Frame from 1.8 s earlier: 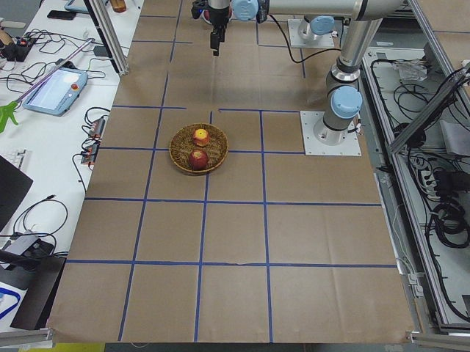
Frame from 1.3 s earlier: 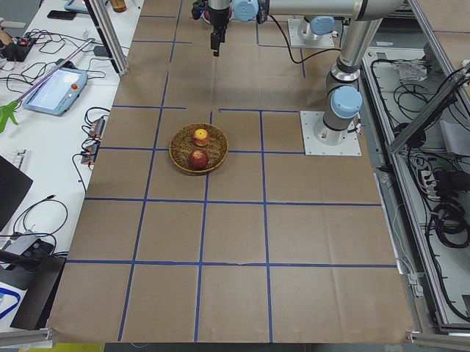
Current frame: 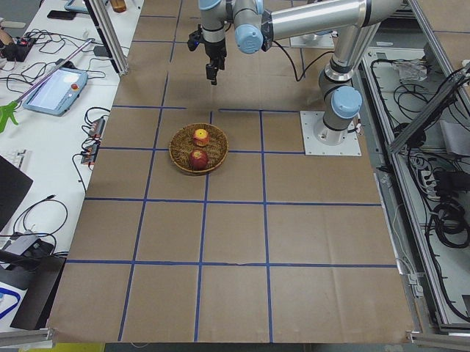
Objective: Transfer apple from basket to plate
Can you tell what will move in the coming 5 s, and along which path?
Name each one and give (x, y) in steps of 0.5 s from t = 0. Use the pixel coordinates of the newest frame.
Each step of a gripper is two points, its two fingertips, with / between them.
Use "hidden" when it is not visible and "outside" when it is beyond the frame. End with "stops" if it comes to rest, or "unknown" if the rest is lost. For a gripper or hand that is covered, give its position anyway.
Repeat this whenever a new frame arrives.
yellow-red apple: (201, 137) (201, 137) (201, 137) (201, 137) (199, 128) (197, 118) (198, 99) (201, 68) (209, 65) (212, 67) (212, 69)
robot's left gripper: (214, 85)/(222, 71) (205, 114)/(213, 99) (195, 131)/(204, 117) (194, 143)/(203, 129) (197, 148)/(205, 135) (196, 138)/(201, 130) (196, 97)/(199, 90) (201, 68)/(203, 61) (210, 67)/(211, 62) (213, 72)/(215, 66) (212, 72)/(215, 62)

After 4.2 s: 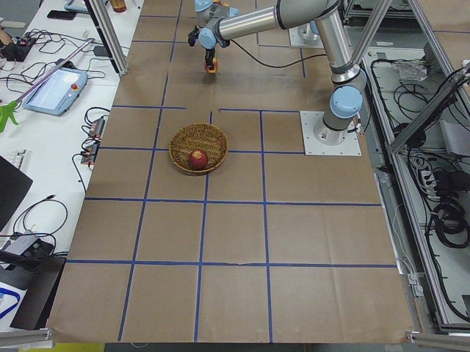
yellow-red apple: (211, 66) (212, 68) (212, 69) (212, 69) (212, 69) (212, 69) (212, 69) (212, 69) (212, 69) (211, 57) hidden
robot's left gripper: (212, 69)/(213, 64) (213, 72)/(215, 66) (211, 69)/(214, 58) (208, 56)/(210, 44) (216, 52)/(218, 38) (222, 53)/(226, 39) (221, 52)/(226, 37) (220, 50)/(225, 36) stops
robot's right gripper: outside outside outside outside outside (214, 20)/(215, 9) (208, 55)/(209, 43) (209, 71)/(211, 60) (211, 73)/(212, 65) (209, 65)/(210, 59) (209, 29)/(210, 24)

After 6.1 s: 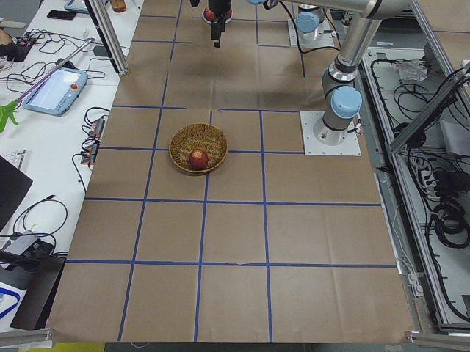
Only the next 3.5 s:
robot's right gripper: (217, 0)/outside (216, 4)/outside (216, 3)/outside outside outside outside outside outside

